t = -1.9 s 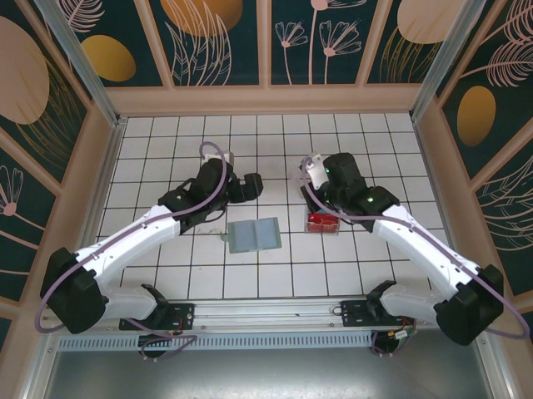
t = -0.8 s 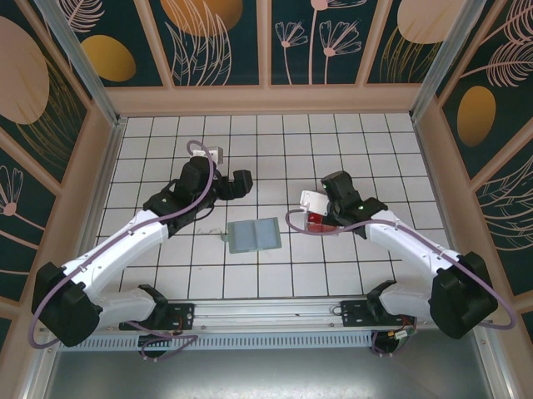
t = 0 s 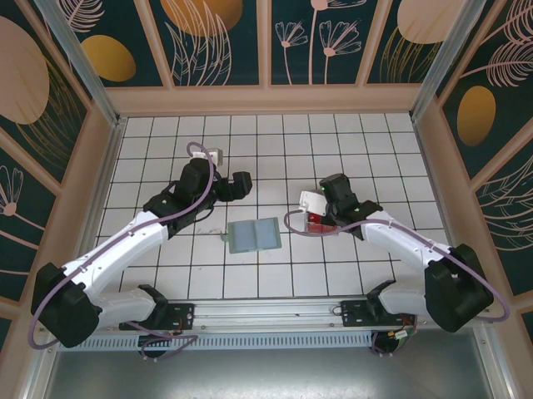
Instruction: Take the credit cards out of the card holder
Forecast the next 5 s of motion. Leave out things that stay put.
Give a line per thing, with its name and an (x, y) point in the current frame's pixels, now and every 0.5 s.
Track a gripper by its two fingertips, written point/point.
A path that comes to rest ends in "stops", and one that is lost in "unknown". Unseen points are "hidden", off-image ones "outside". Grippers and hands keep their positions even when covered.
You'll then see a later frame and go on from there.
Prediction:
robot's left gripper: (213, 174)/(242, 170) (211, 175)/(240, 171) (210, 184)/(236, 179) (213, 215)/(228, 210) (224, 221)/(237, 217) (228, 227)/(240, 224) (231, 229)/(243, 226) (237, 231)/(248, 228) (244, 229)/(256, 226) (233, 223)/(246, 220) (231, 228)/(244, 225)
robot's right gripper: (328, 201)/(330, 196) (329, 184)/(334, 178) (295, 184)/(302, 181) (283, 221)/(283, 221) (279, 231)/(280, 231) stops

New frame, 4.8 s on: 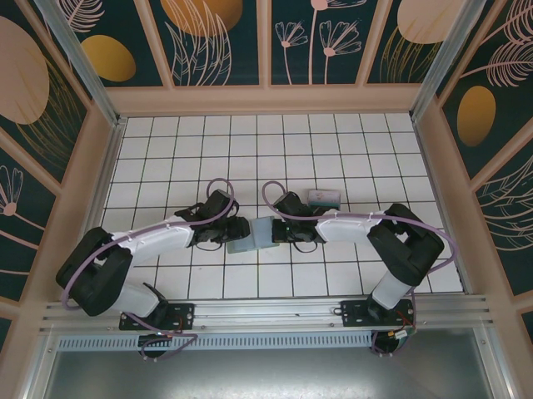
robot's left gripper: (231, 227)/(244, 223) (231, 229)/(243, 226) (236, 229)/(250, 226) (243, 226)/(257, 222) (244, 213)/(256, 210) (229, 228)/(242, 225) (232, 229)/(245, 226) (236, 230)/(248, 226) (240, 229)/(254, 226) (252, 225)/(265, 222) (259, 215)/(270, 212)

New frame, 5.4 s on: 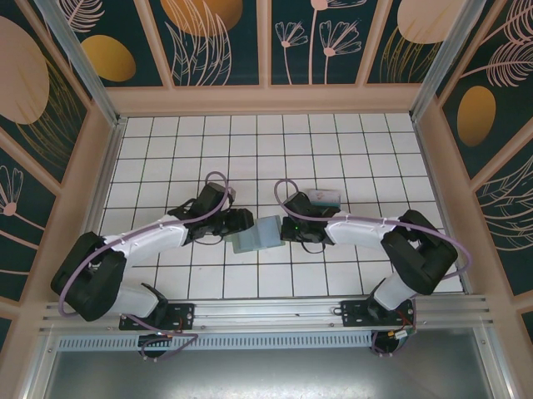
robot's left gripper: (237, 218)/(250, 214) (237, 227)/(249, 223) (236, 228)/(249, 224) (242, 229)/(255, 225) (245, 225)/(261, 221) (262, 218)/(273, 215) (246, 214)/(254, 212) (238, 226)/(242, 225) (237, 230)/(241, 229) stops
robot's right gripper: (288, 227)/(288, 227) (287, 230)/(287, 230) (286, 230)/(287, 230) (286, 230)/(286, 230) (286, 230)/(286, 230) (287, 230)/(287, 230) (280, 222)/(280, 222) (262, 224)/(263, 224) (258, 228)/(260, 228) stops

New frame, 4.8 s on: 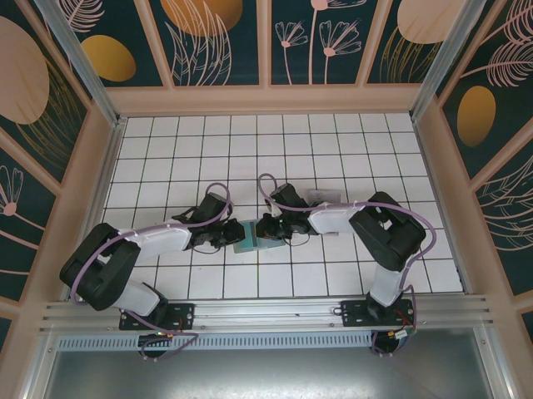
teal credit card: (247, 235) (248, 235) (253, 234) (253, 234) (268, 229) (277, 208) (306, 191) (315, 206) (320, 215) hidden hidden
robot's left gripper: (239, 230)/(242, 229) (240, 231)/(241, 230) (239, 230)/(239, 230) (239, 231)/(239, 230) (239, 230)/(240, 230) (238, 218)/(245, 216) (230, 203)/(255, 198) (230, 199)/(255, 195) (229, 199)/(254, 195) (228, 201)/(253, 197) (227, 204)/(252, 200)
robot's right gripper: (257, 230)/(259, 231) (258, 230)/(258, 230) (264, 229)/(265, 229) (263, 229)/(263, 229) (277, 224)/(277, 224) (284, 202)/(284, 202) (314, 185)/(314, 185) (333, 198)/(333, 198) (332, 209)/(332, 209) (327, 207)/(327, 207) (326, 210)/(329, 204)

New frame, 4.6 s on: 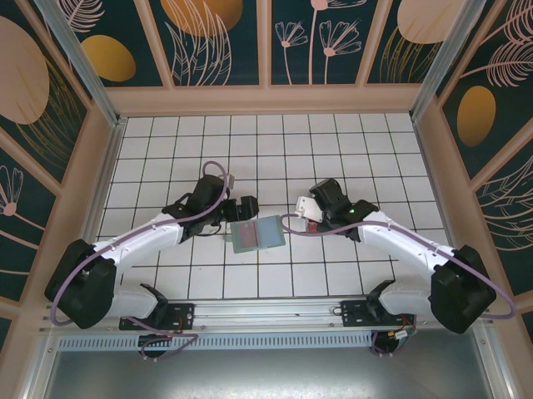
robot's left gripper: (228, 202)/(253, 198) (227, 204)/(252, 200) (227, 204)/(251, 200) (223, 217)/(242, 211) (227, 222)/(243, 217) (238, 229)/(251, 226) (235, 231)/(249, 228) (237, 230)/(252, 227) (241, 229)/(257, 226) (248, 223)/(265, 221) (261, 220)/(273, 218)
robot's right gripper: (327, 207)/(327, 207) (327, 208)/(330, 202) (317, 183)/(321, 180) (283, 206)/(283, 206) (286, 230)/(286, 230) stops

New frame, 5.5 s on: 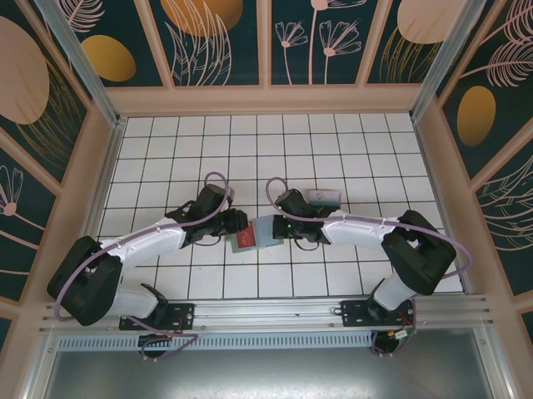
robot's left gripper: (237, 216)/(245, 215) (234, 229)/(237, 228) (234, 231)/(236, 231) stops
robot's right gripper: (277, 223)/(278, 223) (258, 223)/(260, 223) (255, 227)/(257, 228) (253, 229)/(255, 229) (255, 228)/(255, 228) (255, 227)/(257, 228) (254, 229)/(256, 229) (255, 229)/(255, 229) (260, 224)/(260, 224) (254, 226)/(257, 227) (254, 228)/(255, 228)

